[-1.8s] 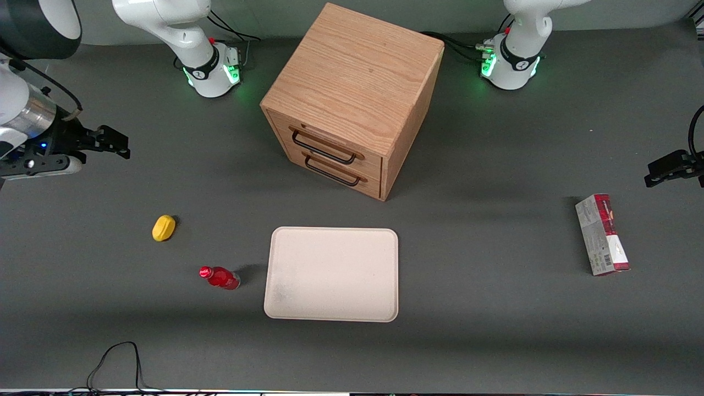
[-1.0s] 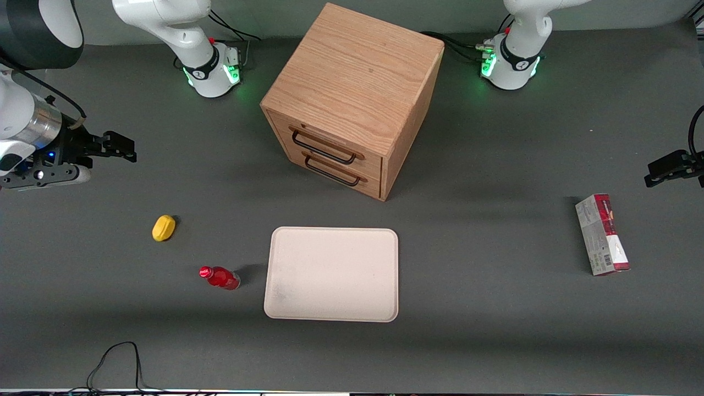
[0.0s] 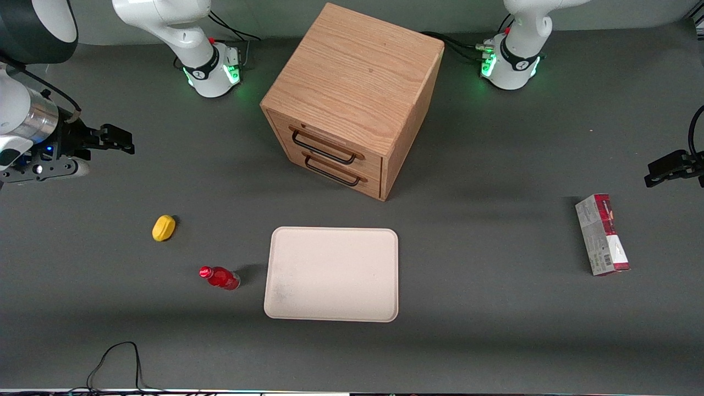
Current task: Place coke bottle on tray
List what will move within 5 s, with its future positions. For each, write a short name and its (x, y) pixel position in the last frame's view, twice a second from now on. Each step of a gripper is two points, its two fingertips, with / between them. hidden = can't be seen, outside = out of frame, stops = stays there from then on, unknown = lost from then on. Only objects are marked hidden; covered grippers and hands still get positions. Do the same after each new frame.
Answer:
red coke bottle: (221, 277) (221, 277) (221, 277) (221, 277) (221, 277) (221, 277) (221, 277) (221, 277) (221, 278) (218, 276) (195, 251)
gripper: (92, 156)/(132, 151) (90, 169)/(132, 162) (144, 209)/(184, 201) (149, 235)/(190, 228) (171, 260)/(208, 255) (179, 262)/(214, 258) (184, 268)/(219, 264) (189, 270)/(222, 266) (200, 269)/(215, 267) (202, 269)/(212, 267) (174, 242)/(186, 241)

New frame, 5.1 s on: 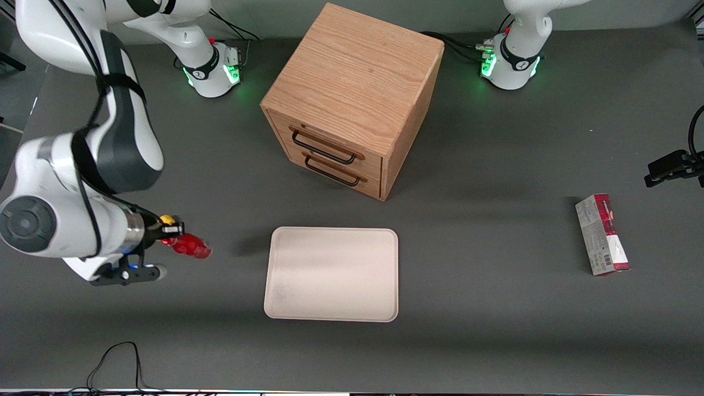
red coke bottle: (188, 244) (204, 245) (220, 246) (247, 267) (266, 279) (270, 278) (274, 277) stops
gripper: (165, 231)/(178, 230) (149, 211)/(162, 210) (202, 233)/(215, 234) (242, 253)/(253, 256) (257, 265)/(267, 269) (264, 264)/(273, 268) (266, 263)/(276, 267) (259, 259)/(283, 270) (250, 254)/(281, 266) (200, 229)/(236, 233) (157, 201)/(193, 199)

